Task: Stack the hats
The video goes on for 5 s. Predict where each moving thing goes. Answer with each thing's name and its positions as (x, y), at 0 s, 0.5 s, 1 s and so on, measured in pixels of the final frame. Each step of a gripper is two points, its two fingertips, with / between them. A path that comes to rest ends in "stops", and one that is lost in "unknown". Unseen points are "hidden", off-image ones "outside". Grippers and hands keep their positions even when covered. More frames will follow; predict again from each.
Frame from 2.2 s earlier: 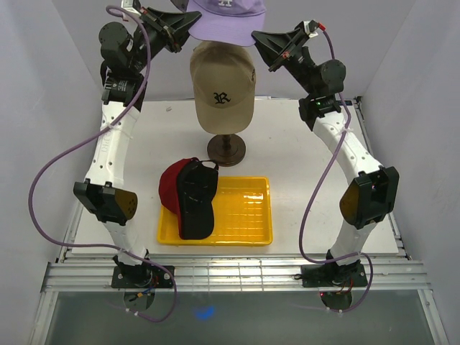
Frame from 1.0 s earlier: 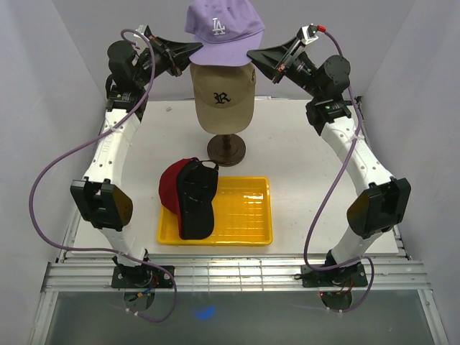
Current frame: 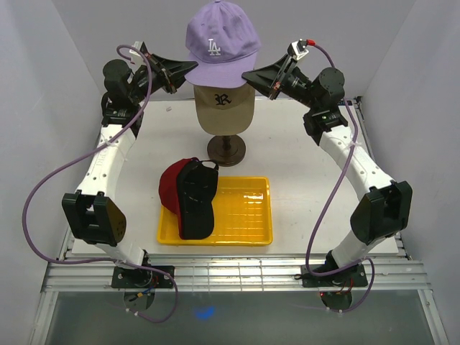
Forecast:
purple LA cap: (222, 45) (223, 46) (222, 38) (220, 30) (222, 46) (224, 62) (225, 72) (226, 77) (228, 74) (230, 73) (232, 76)
tan R cap: (224, 88) (224, 89) (224, 90) (224, 90) (224, 90) (225, 90) (230, 89) (233, 87) (234, 87) stops
robot's left gripper: (198, 65)/(198, 65) (199, 69)/(199, 69) (196, 44)/(196, 44) (197, 48)/(197, 48) (198, 65)/(198, 65) (200, 84)/(200, 84) (201, 98)/(201, 98) (204, 111)/(203, 106) (202, 115)/(202, 105) stops
robot's right gripper: (243, 74)/(243, 74) (243, 80)/(243, 80) (242, 53)/(242, 53) (243, 57)/(243, 57) (246, 75)/(246, 75) (246, 93)/(246, 93) (247, 105)/(247, 105) (252, 102)/(252, 102) (259, 83)/(259, 83) (265, 90)/(265, 90) (268, 99)/(268, 99)

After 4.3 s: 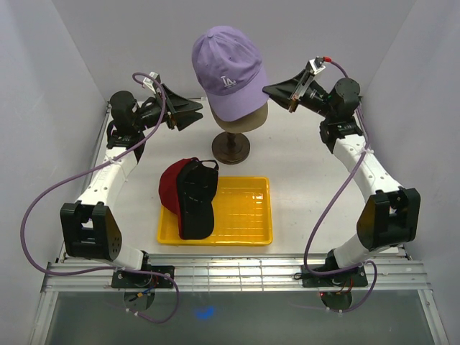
robot's left gripper: (202, 115)/(201, 105) (201, 114)/(201, 105) (201, 116)/(201, 107) (200, 117)/(200, 108) (199, 117)/(199, 108) (199, 114)/(198, 105) (200, 86)/(199, 78) (208, 81)/(207, 72) (209, 79)/(208, 70) stops
robot's right gripper: (263, 89)/(263, 89) (268, 98)/(268, 98) (270, 102)/(270, 102) (270, 99)/(270, 99) (273, 102)/(275, 108) (278, 80)/(282, 89) (265, 81)/(270, 89) (259, 102)/(263, 108) (247, 111)/(250, 118) (242, 122)/(245, 129) (268, 111)/(271, 118)

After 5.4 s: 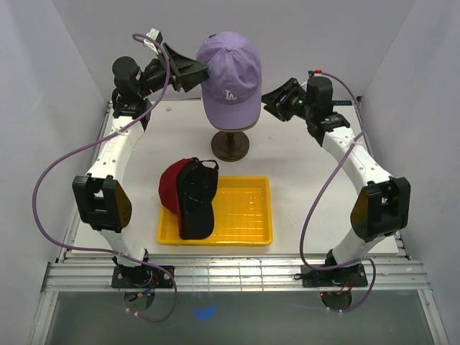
robot's left gripper: (209, 75)/(208, 66) (211, 74)/(210, 65) (209, 77)/(208, 67) (196, 74)/(194, 64) (175, 107)/(179, 97) (160, 145)/(168, 135) (157, 157)/(166, 147) (158, 161)/(167, 152) (160, 163)/(168, 154) (161, 165)/(169, 155) (163, 160)/(171, 151)
robot's right gripper: (258, 99)/(263, 107) (255, 109)/(260, 116) (272, 100)/(277, 109) (274, 94)/(279, 103) (249, 164)/(256, 164) (204, 223)/(214, 221) (183, 215)/(192, 213) (182, 211)/(189, 210) (184, 214)/(191, 213) (187, 217)/(187, 217) (191, 214)/(191, 214)

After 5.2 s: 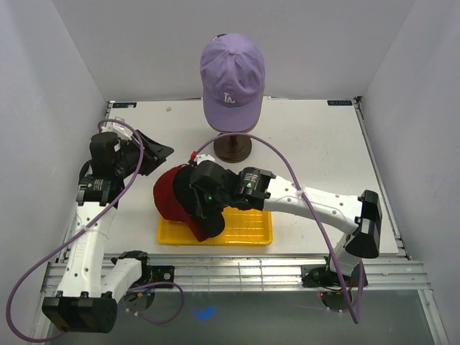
black NY cap: (199, 198) (201, 193) (185, 147) (191, 60) (227, 4) (228, 15) (231, 25) (234, 34) (234, 42) (233, 45) (232, 47)
robot's left gripper: (165, 158)/(172, 149) (166, 150)/(173, 141) (149, 103)/(155, 91) (114, 61)/(117, 51) (129, 69)/(134, 56) (136, 72)/(141, 59) (140, 76)/(145, 64) (142, 78)/(147, 66) (156, 79)/(161, 68) (195, 86)/(199, 75) (201, 83)/(204, 72)
robot's right gripper: (197, 213)/(197, 213) (210, 211)/(210, 211) (210, 168)/(210, 168) (208, 54)/(208, 54) outside (246, 26)/(246, 26) (251, 41)/(251, 41) (253, 53)/(253, 53) (252, 61)/(252, 61) (249, 65)/(249, 65) (249, 66)/(249, 66)

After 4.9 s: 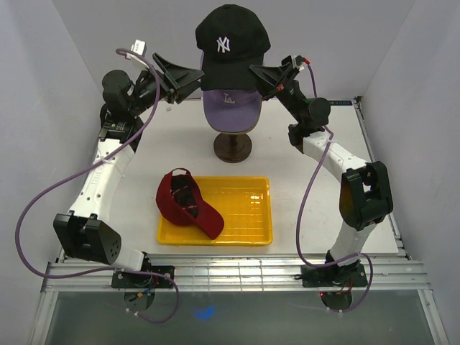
black NY cap: (232, 47) (232, 47) (231, 50) (233, 53) (236, 55) (239, 58) (237, 54) (235, 50) (236, 55) (235, 65) (234, 70)
robot's left gripper: (200, 82)/(203, 72) (204, 84)/(207, 74) (208, 91)/(211, 80) (208, 89)/(210, 81) (210, 87)/(210, 83) (211, 89)/(212, 86) (211, 90)/(212, 87) (210, 89)/(211, 86) (210, 92)/(210, 89) (207, 101)/(208, 98) (206, 106)/(207, 103)
robot's right gripper: (249, 66)/(249, 66) (250, 66)/(250, 66) (249, 68)/(249, 68) (249, 75)/(249, 75) (254, 80)/(251, 83) (255, 79)/(251, 87) (253, 78)/(252, 81) (251, 74)/(251, 75) (253, 80)/(253, 81) (251, 92)/(251, 93) (250, 97)/(250, 98)

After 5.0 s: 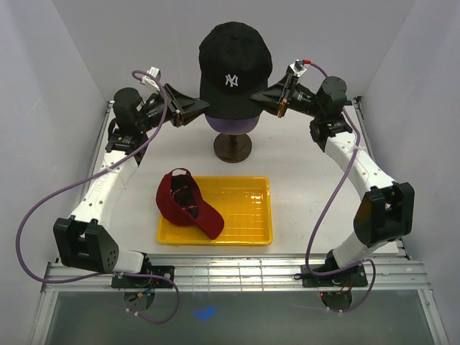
black NY cap: (234, 70) (236, 75) (236, 79) (236, 81) (236, 82) (236, 83) (236, 83) (236, 84) stops
robot's left gripper: (206, 106)/(207, 103) (197, 109)/(197, 106) (197, 109)/(197, 107) (197, 108)/(197, 108) (197, 108)/(197, 108) (197, 107)/(197, 107) (197, 107)/(197, 107) (197, 107)/(197, 107) (197, 107)/(197, 107) (197, 107)/(197, 107) (197, 103)/(197, 103)
robot's right gripper: (250, 97)/(250, 98) (252, 102)/(252, 103) (252, 107)/(252, 108) (252, 109)/(253, 111) (254, 109)/(255, 114) (255, 110)/(257, 114) (254, 111)/(257, 116) (254, 112)/(259, 117) (253, 113)/(260, 118) (257, 120)/(265, 126) (260, 110)/(270, 116)

